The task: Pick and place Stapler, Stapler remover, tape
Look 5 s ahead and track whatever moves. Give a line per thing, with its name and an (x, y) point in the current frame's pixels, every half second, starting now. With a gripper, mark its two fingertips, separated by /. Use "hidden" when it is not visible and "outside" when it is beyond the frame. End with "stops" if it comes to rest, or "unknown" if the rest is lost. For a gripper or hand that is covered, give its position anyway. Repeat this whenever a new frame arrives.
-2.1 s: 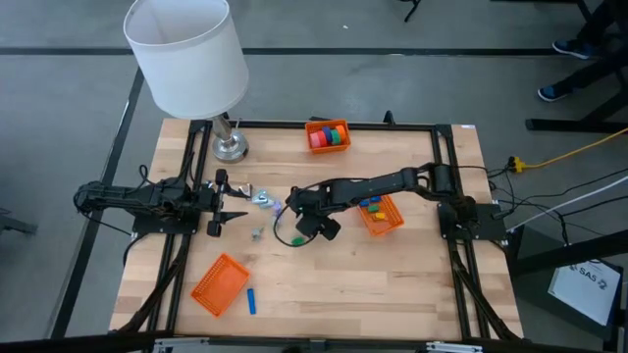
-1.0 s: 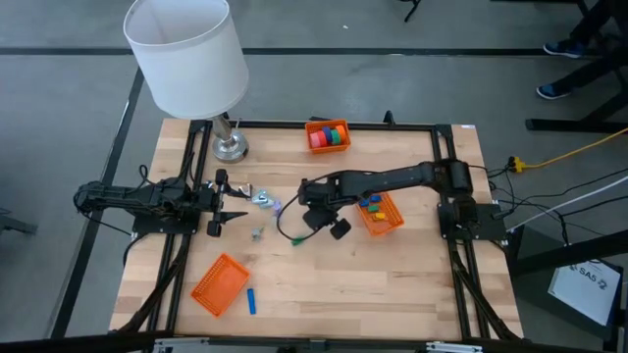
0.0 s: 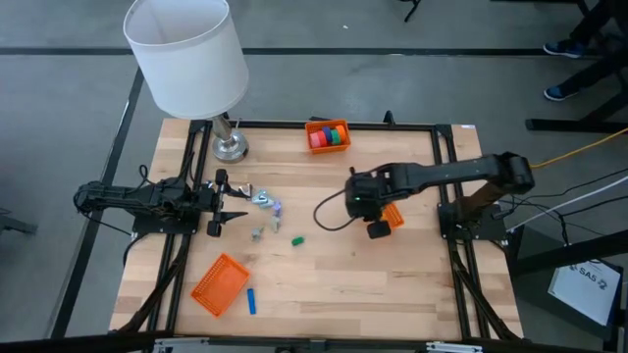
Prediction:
robot's right gripper: (358, 216)/(357, 211) (381, 220)/(380, 215) (383, 207)/(385, 204) (383, 209)/(387, 204) (377, 210)/(382, 202) (348, 217)/(349, 206) (318, 238)/(313, 227) (299, 246)/(295, 236) (297, 247)/(293, 237) (298, 246)/(296, 243) (317, 230)/(316, 227)

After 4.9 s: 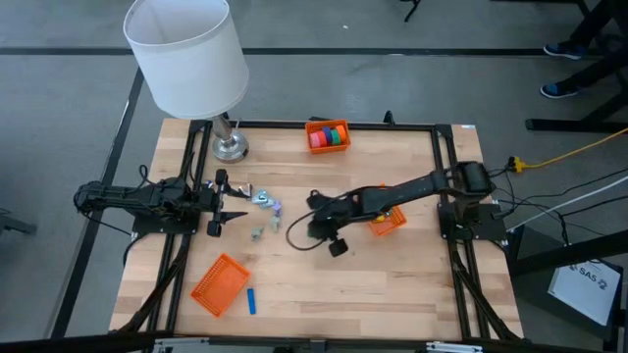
small green stapler: hidden (351, 222) (378, 224) stops
robot's right gripper: (310, 234)/(308, 231) (348, 224)/(347, 220) (375, 226)/(374, 223) (378, 229)/(377, 226) (376, 227)/(375, 220) (372, 223)/(371, 216) (379, 213)/(378, 205) (387, 204)/(387, 197) (394, 200)/(393, 192) stops

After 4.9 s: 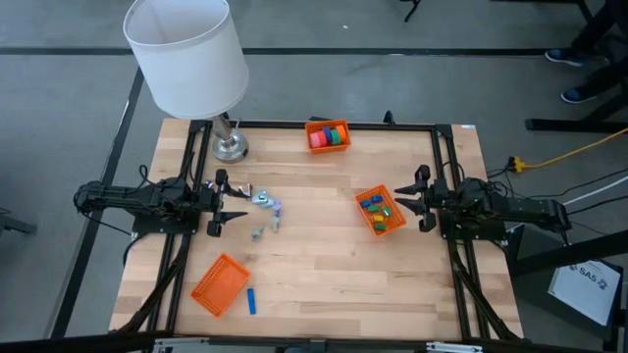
robot's left gripper: (250, 198)/(248, 213) (250, 198)/(248, 213) (250, 198)/(248, 213) (250, 198)/(248, 213) (250, 198)/(248, 213) (248, 192)/(248, 206) (248, 191)/(245, 203) (247, 186)/(247, 199) (245, 180)/(247, 192) (222, 178)/(230, 188) (196, 188)/(206, 195)

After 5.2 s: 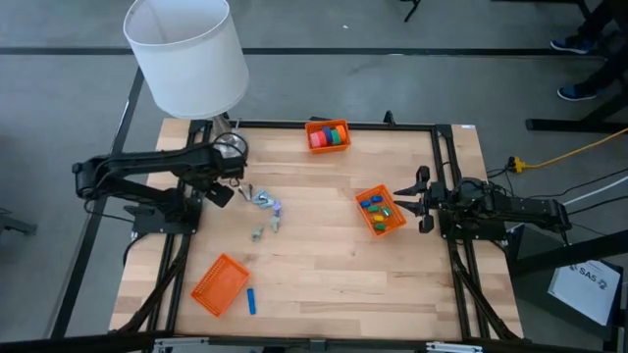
robot's left gripper: (196, 186)/(206, 193) (194, 186)/(203, 194) (198, 186)/(206, 195) (195, 187)/(202, 196) (197, 187)/(204, 196) (202, 188)/(208, 197) (204, 192)/(209, 198) (208, 195)/(210, 197) (241, 182)/(242, 185) (277, 183)/(278, 186) (312, 185)/(313, 187)

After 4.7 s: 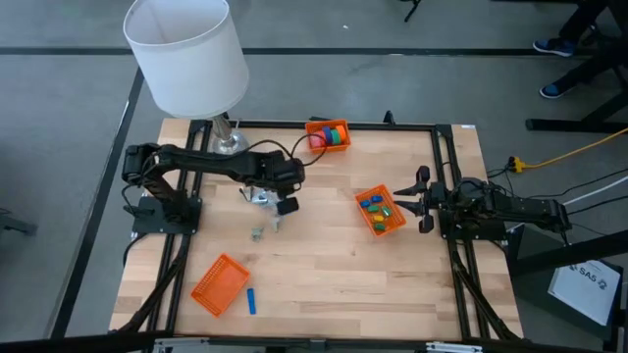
robot's left gripper: (292, 184)/(292, 187) (328, 186)/(329, 189) (363, 193)/(363, 196) (374, 199)/(374, 202) (392, 204)/(393, 207) (381, 207)/(382, 210) (380, 196)/(383, 206) (366, 209)/(367, 222) (313, 255)/(314, 269) (267, 303)/(266, 319) (258, 308)/(249, 319)

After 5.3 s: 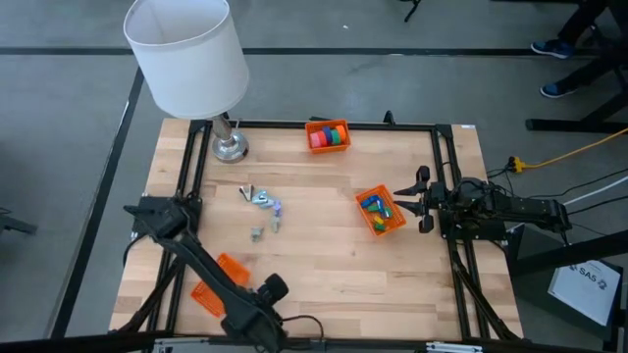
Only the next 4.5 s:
long blue stapler: hidden (251, 301) hidden hidden hidden hidden (372, 221) (381, 203) stops
robot's left gripper: (264, 299)/(254, 308) (252, 292)/(242, 299) (250, 292)/(244, 295) (264, 285)/(261, 288) (294, 256)/(291, 258) (332, 233)/(329, 236) (370, 217)/(369, 221) (381, 199)/(380, 204) (386, 193)/(384, 202) (365, 189)/(364, 199)

